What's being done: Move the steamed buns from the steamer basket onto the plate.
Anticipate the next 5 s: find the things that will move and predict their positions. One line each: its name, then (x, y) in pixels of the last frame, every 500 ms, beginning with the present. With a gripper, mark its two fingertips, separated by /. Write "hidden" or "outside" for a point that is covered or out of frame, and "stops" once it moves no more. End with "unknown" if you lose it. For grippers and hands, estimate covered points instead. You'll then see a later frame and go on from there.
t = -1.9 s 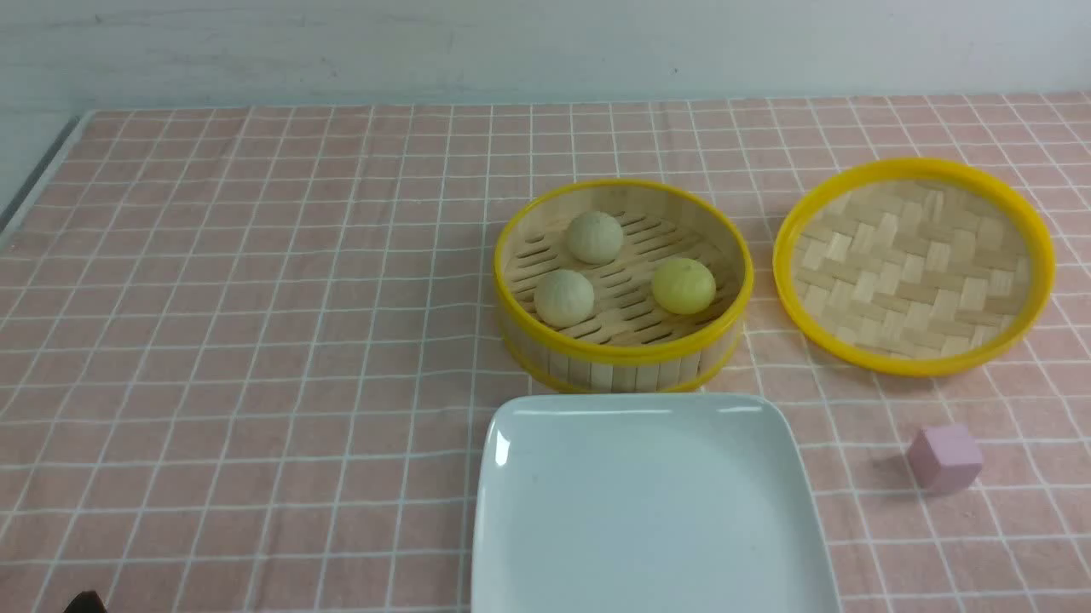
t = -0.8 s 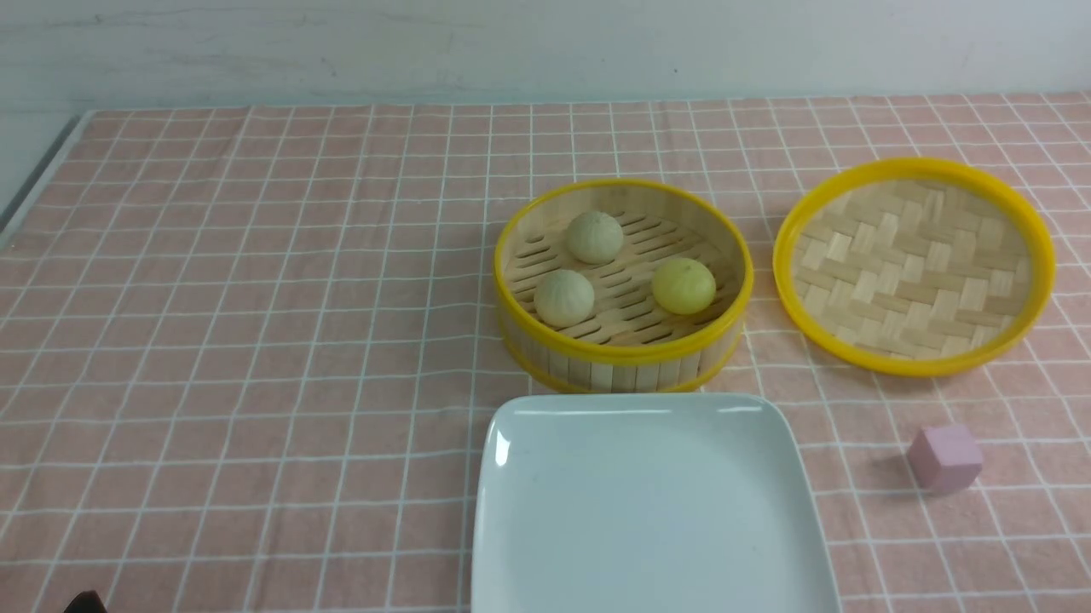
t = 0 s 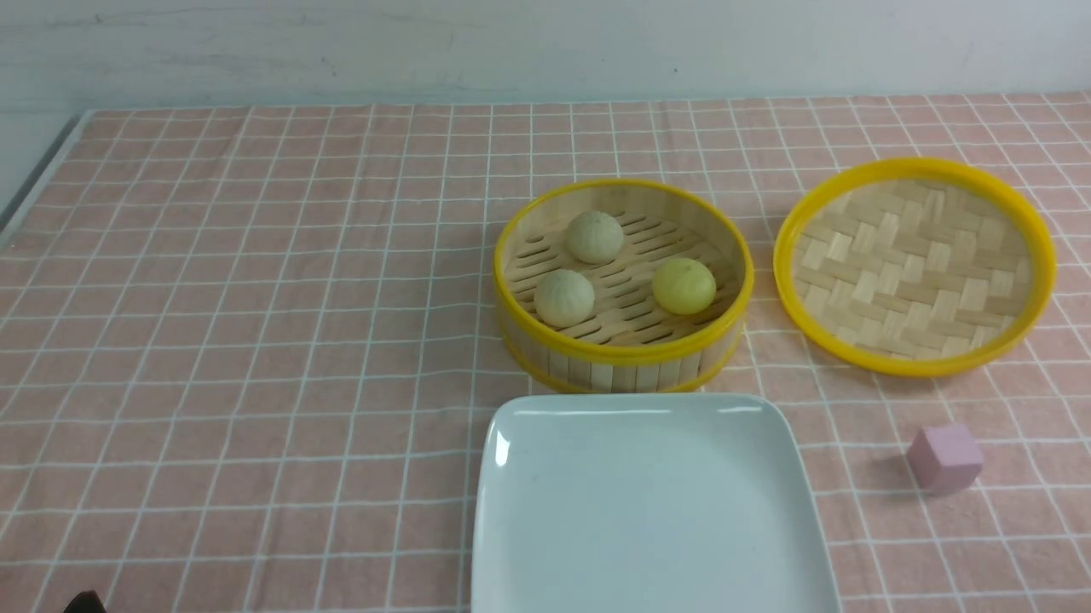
robot's left gripper: outside outside outside outside/(96, 602) outside/(37, 496) (29, 534)/(77, 513) (87, 451)/(167, 468) (132, 277)/(212, 287) (140, 265)/(218, 275) (142, 268)/(220, 279) (150, 273)/(226, 283)
robot's right gripper: outside outside outside outside outside outside (1002, 213)/(1052, 151) (900, 104)/(934, 63) (715, 219)/(750, 184) (684, 265)/(719, 236) (669, 289)/(698, 265)

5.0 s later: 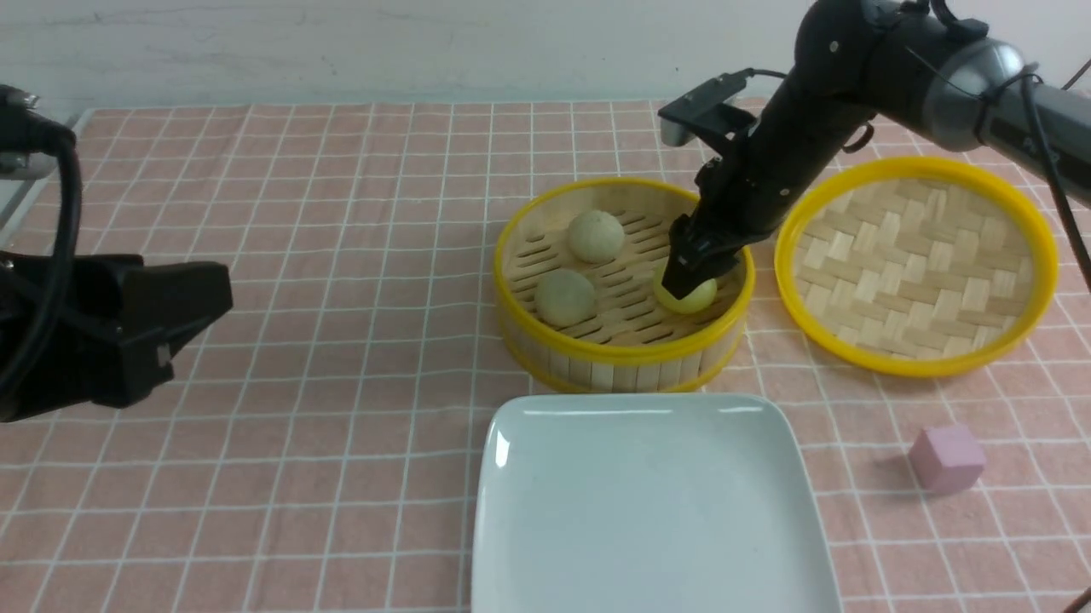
yellow steamed bun: (684, 286) (681, 274) (699, 108) (747, 106) (772, 400) (714, 441) (714, 436) (721, 452) stops
robot's left gripper: (150, 273)/(226, 283) (150, 273)/(226, 283) (150, 273)/(226, 283) (150, 273)/(226, 283) (150, 273)/(226, 283) (151, 274)/(226, 284) (162, 289)/(236, 300) (162, 289)/(236, 300) (160, 290)/(235, 302) (160, 289)/(234, 301) (257, 239)/(317, 246)
robot's right gripper: (669, 289)/(698, 265) (678, 275)/(682, 272) (685, 75)/(686, 74) (755, 8)/(756, 8) (770, 385)/(771, 384) (711, 438)/(712, 437) (708, 430)/(709, 429) (718, 437)/(721, 431) (694, 393)/(713, 361) (671, 176)/(698, 143) (683, 117)/(712, 77)

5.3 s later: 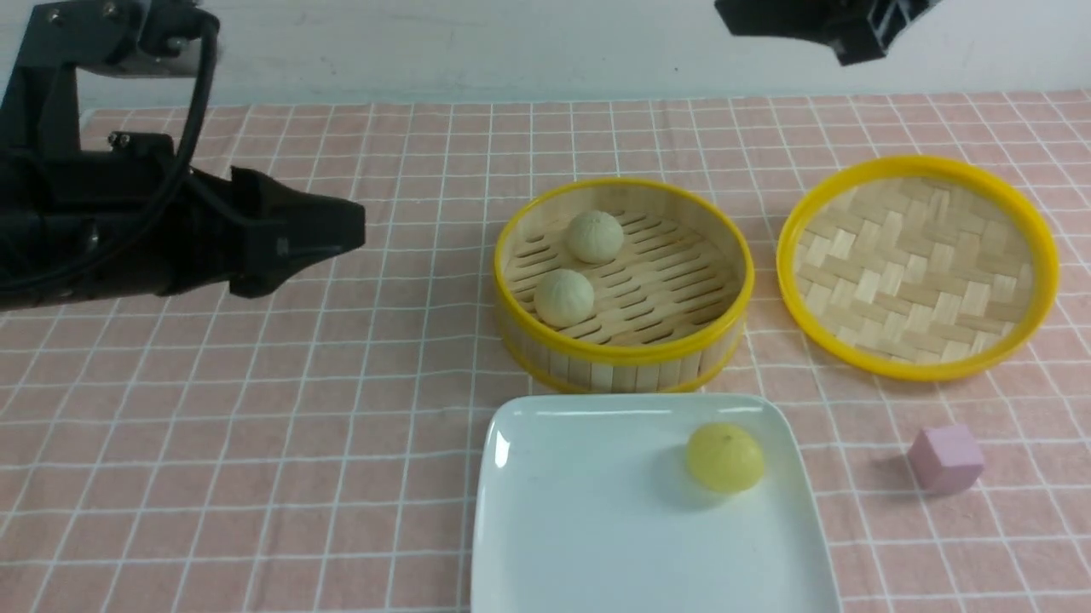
white steamed bun: (564, 298) (564, 298) (564, 298) (564, 298) (565, 297) (569, 275) (506, 250) (590, 408) (623, 450) (630, 453) (624, 460)
robot's left gripper: (307, 212)/(360, 222) (330, 262)/(378, 267) (356, 221)/(401, 227) (505, 235)/(548, 253) (547, 275)/(586, 290) (572, 274)/(575, 276) (502, 198)/(504, 200) (607, 403)/(609, 405) (626, 436)/(628, 438) (629, 416)/(651, 445) (600, 162)/(649, 212)
robot's right gripper: (728, 15)/outside outside outside outside outside stops

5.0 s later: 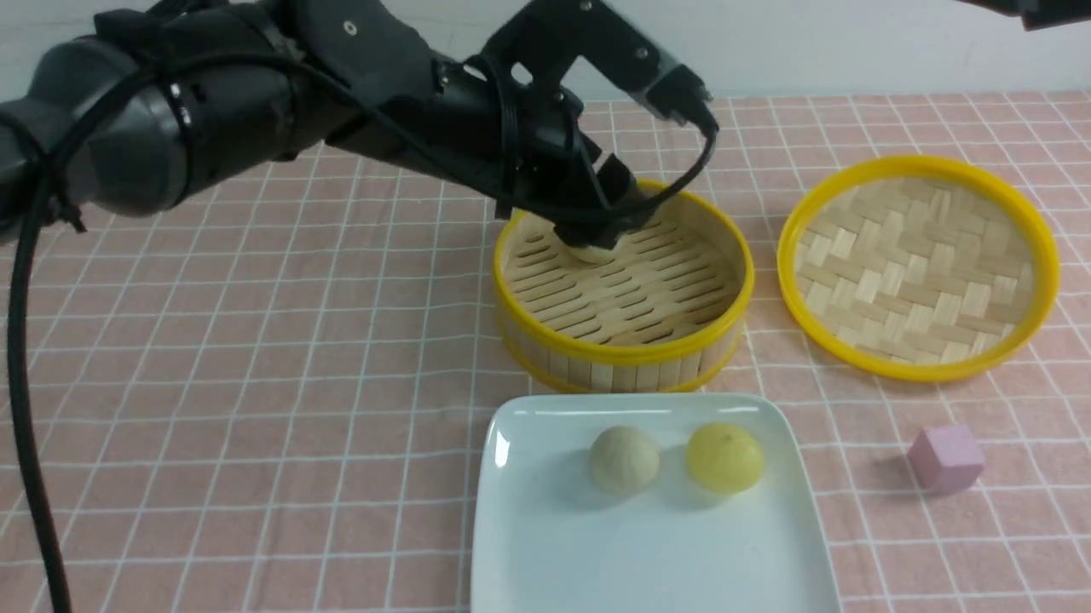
white steamed bun: (593, 237) (593, 237) (593, 237) hidden hidden (598, 207) (462, 141) (429, 261) (511, 468) (536, 473) (551, 477)
robot's left gripper: (600, 162)/(649, 212) (582, 179)/(634, 209) (591, 180)/(643, 204) (582, 210)/(634, 238) (582, 228)/(623, 249) (614, 237)/(617, 238) (427, 82)/(431, 83) (386, 199)/(389, 200) (512, 468)/(515, 470) (543, 451)/(546, 453) (556, 439)/(564, 443)
robot's right gripper: outside outside outside outside outside outside outside outside (777, 12)/outside (777, 18)/outside (777, 7)/outside

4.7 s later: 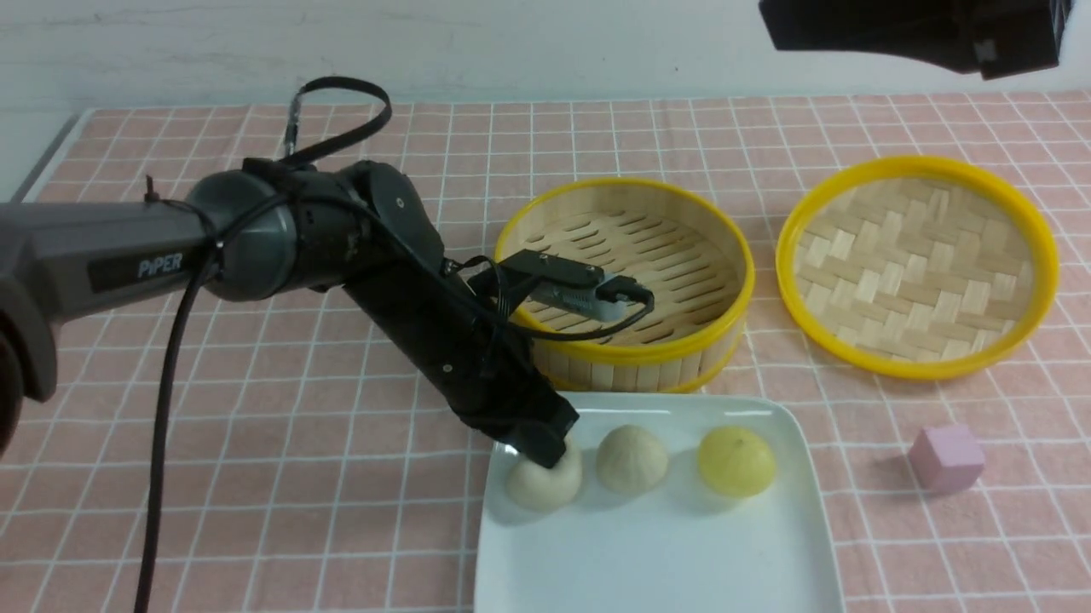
white steamed bun: (544, 475) (557, 478) (566, 472) (559, 482) stops
robot's left gripper: (552, 452)/(555, 454) (558, 414)/(582, 427) (548, 415)/(594, 437) (539, 347)/(586, 370) (502, 104)/(558, 130) outside outside outside outside outside outside
robot's right gripper: (777, 18)/outside (777, 5)/outside (777, 6)/outside outside outside outside outside outside (1056, 528)/outside (1067, 590)/outside outside

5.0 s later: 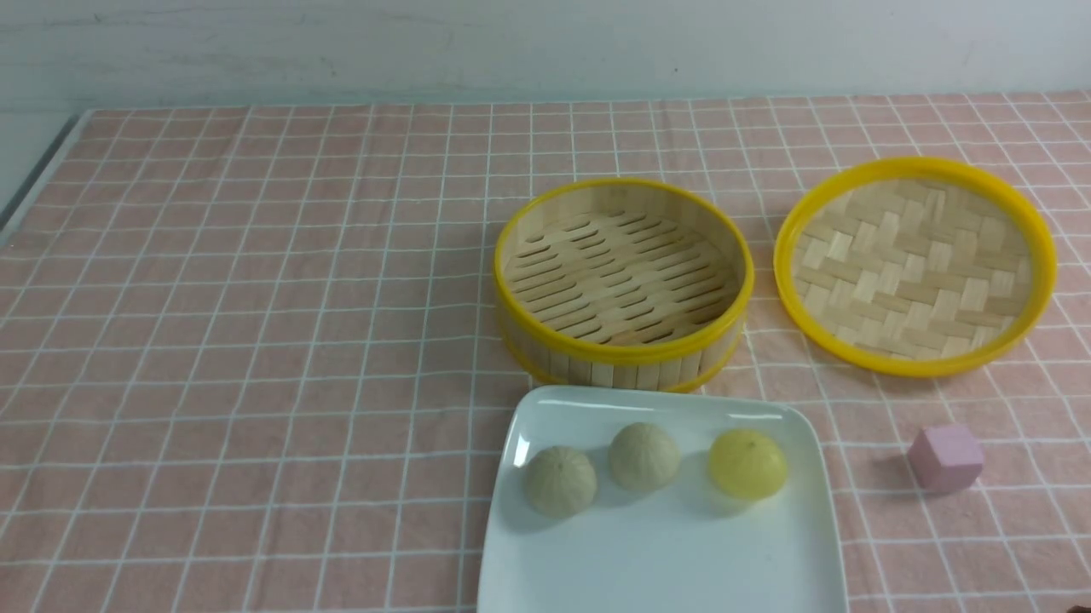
robot's left gripper: outside outside outside (173, 211)/(245, 217) outside outside outside/(2, 603) outside stops

